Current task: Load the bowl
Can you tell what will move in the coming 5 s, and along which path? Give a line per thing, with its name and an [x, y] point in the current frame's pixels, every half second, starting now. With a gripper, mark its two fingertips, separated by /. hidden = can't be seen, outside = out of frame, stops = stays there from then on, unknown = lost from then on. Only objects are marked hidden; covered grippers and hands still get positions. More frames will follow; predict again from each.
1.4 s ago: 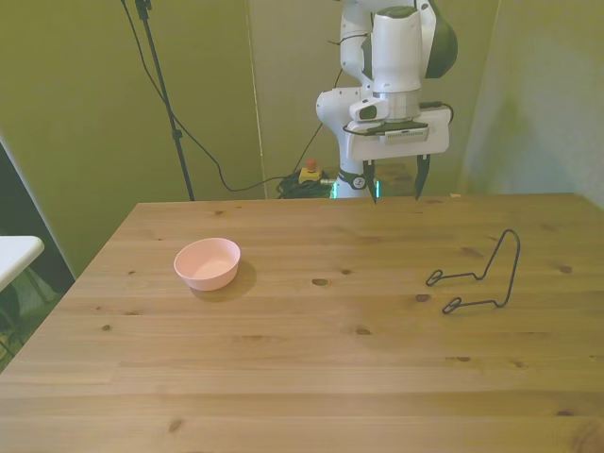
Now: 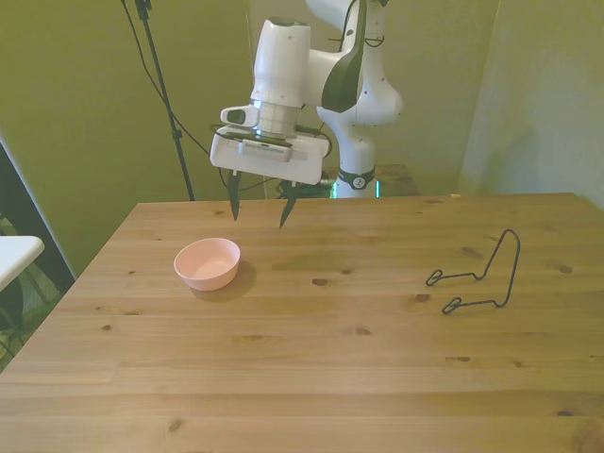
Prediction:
pink bowl: [208, 264] [208, 264] [208, 264] [208, 264] [206, 265] [219, 257] [287, 240] [366, 235] [425, 239] [464, 242] [472, 245]
gripper: [240, 216]/[280, 223] [210, 241]/[248, 252] [213, 261]/[251, 271] [220, 266]/[243, 273] [229, 270]/[238, 272] [239, 263]/[239, 263] [321, 234]/[321, 234] [399, 224]/[399, 224] [453, 225]/[453, 225] [488, 217]/[488, 217] [491, 218]/[491, 218]

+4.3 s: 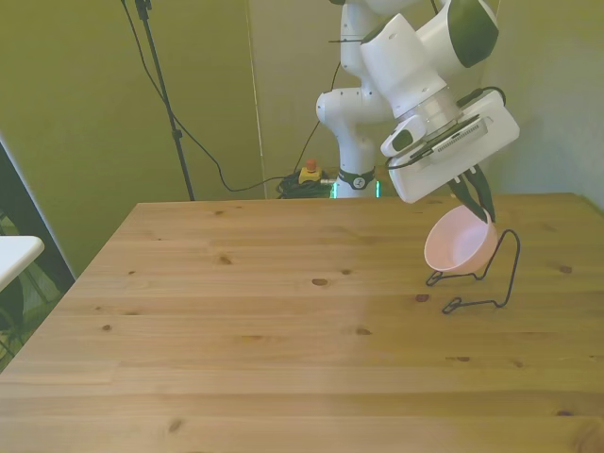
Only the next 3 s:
pink bowl: [461, 241] [469, 244] [476, 249] [481, 258] [485, 266] stops
gripper: [479, 221]/[479, 221] [487, 215]/[487, 215] [498, 222]/[498, 222] [500, 235]/[500, 235] [502, 239]/[502, 239] [498, 242]/[498, 242] [487, 226]/[498, 215]

